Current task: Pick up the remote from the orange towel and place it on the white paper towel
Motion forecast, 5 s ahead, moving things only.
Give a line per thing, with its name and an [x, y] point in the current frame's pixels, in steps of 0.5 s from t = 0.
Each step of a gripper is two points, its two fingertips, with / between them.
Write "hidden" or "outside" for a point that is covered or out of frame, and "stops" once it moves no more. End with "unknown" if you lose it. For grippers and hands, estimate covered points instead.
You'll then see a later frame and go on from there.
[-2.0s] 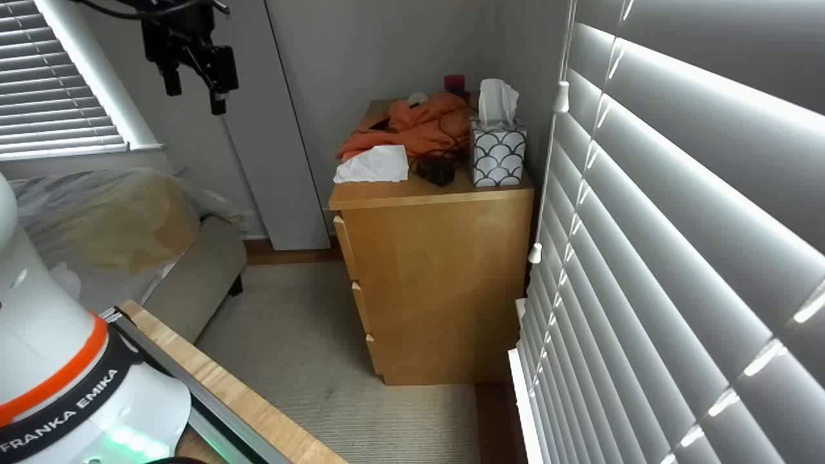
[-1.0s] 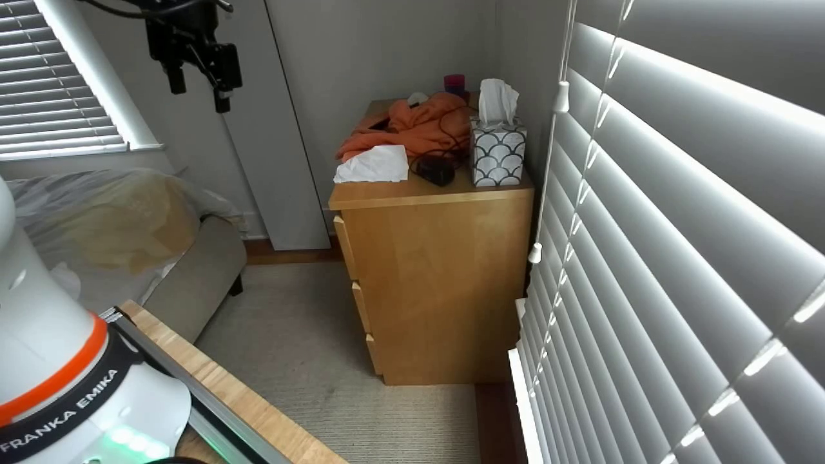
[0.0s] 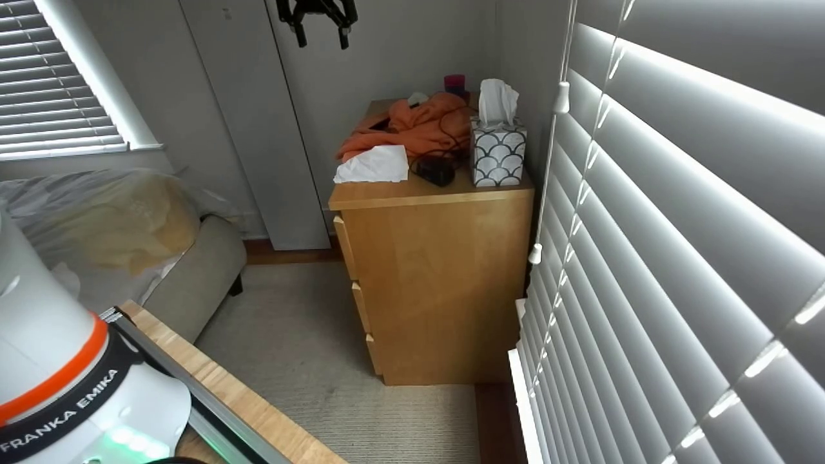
gripper: [345, 47]/[306, 46] [346, 44]/[307, 43] [362, 42]/[322, 44] [395, 61]/[361, 69] [391, 73]/[365, 85] [392, 73]/[368, 85] [407, 88]/[385, 103] [412, 92]/[389, 106] [425, 95]/[398, 105] [420, 104]/[394, 114] [422, 100]/[398, 115]

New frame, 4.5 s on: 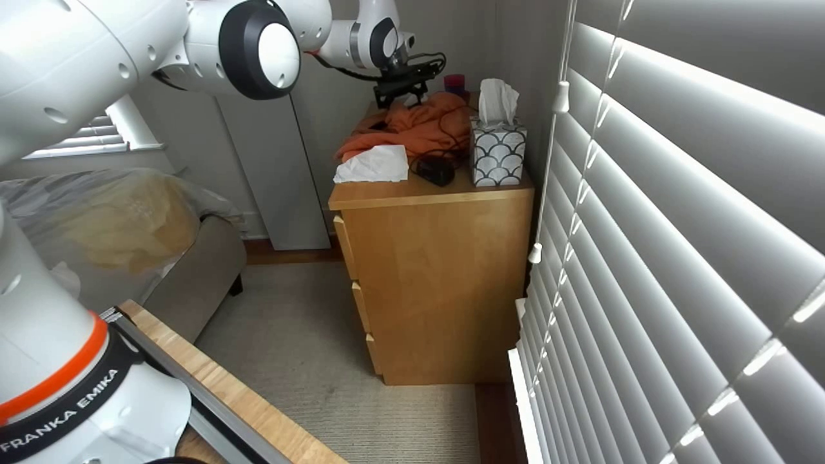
black remote: [385, 122] [385, 122] [385, 121] [387, 119] [386, 121] [385, 123] [385, 123] [384, 124] [388, 109] [390, 92] [390, 75]
gripper: [420, 104]/[393, 115] [422, 100]/[399, 115] [415, 108]/[400, 120] [413, 103]/[401, 112] [407, 81]/[407, 81] [412, 80]/[408, 83] [411, 98]/[394, 109] [411, 111]/[388, 123] [408, 113]/[394, 121] [411, 85]/[396, 92] [412, 71]/[396, 77]

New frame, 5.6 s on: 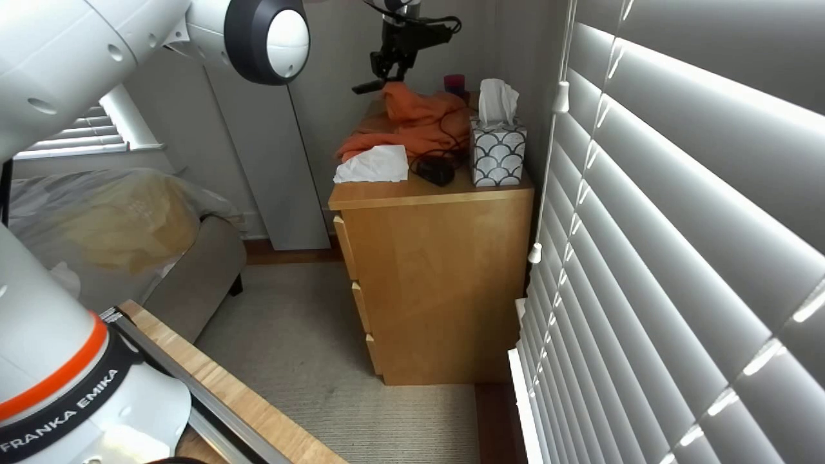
black remote: [375, 85] [369, 95] [367, 97] [360, 115] [356, 140] [364, 146] [358, 147] [362, 152] [363, 154] [367, 162] [369, 166]
gripper: [399, 82]/[385, 87] [398, 92]/[386, 97] [397, 93]/[386, 98] [392, 108]/[383, 114] [388, 133]/[382, 139] [399, 137]/[394, 144] [390, 140]/[388, 147] [395, 147]/[394, 153] [396, 149]/[396, 155] stops

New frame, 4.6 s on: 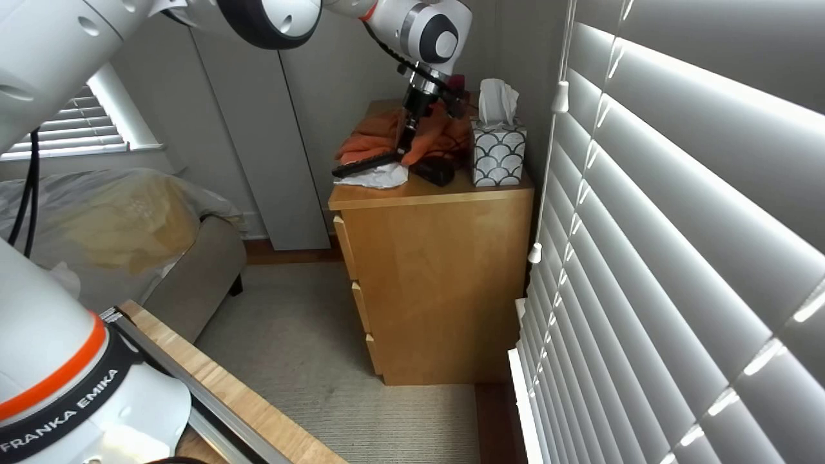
gripper: [399, 155]/[398, 161] [405, 145]/[402, 156] [407, 126]/[402, 135] [385, 125]/[382, 132] [383, 133]/[382, 141] [377, 156]/[378, 167] [376, 147]/[378, 158] [365, 150]/[368, 159] [374, 163]/[379, 173] stops

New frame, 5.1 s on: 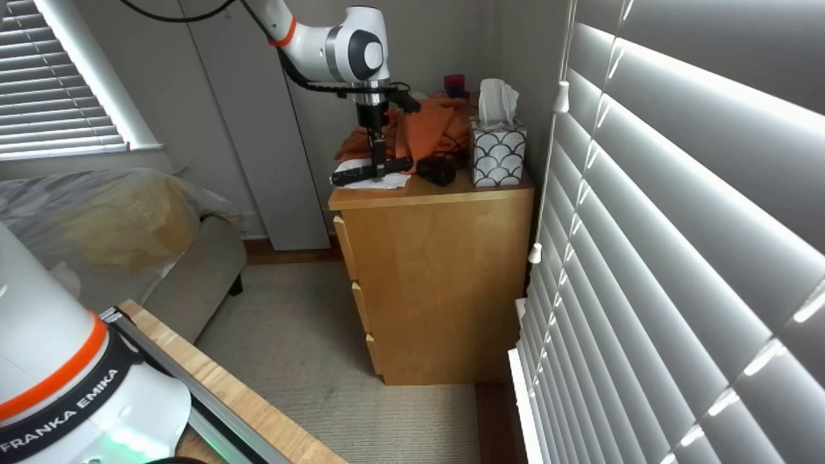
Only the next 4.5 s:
black remote: [371, 171] [372, 174] [363, 164] [348, 156] [347, 159] [357, 163] [364, 166] [368, 170] stops
gripper: [377, 165]/[382, 175] [378, 170]/[382, 177] [374, 164]/[377, 171] [354, 152]/[353, 159] [355, 159]/[346, 165] [366, 164]/[353, 168] [378, 162]/[367, 168] [379, 168]/[368, 175] [379, 163]/[364, 173] [365, 123]/[356, 134]

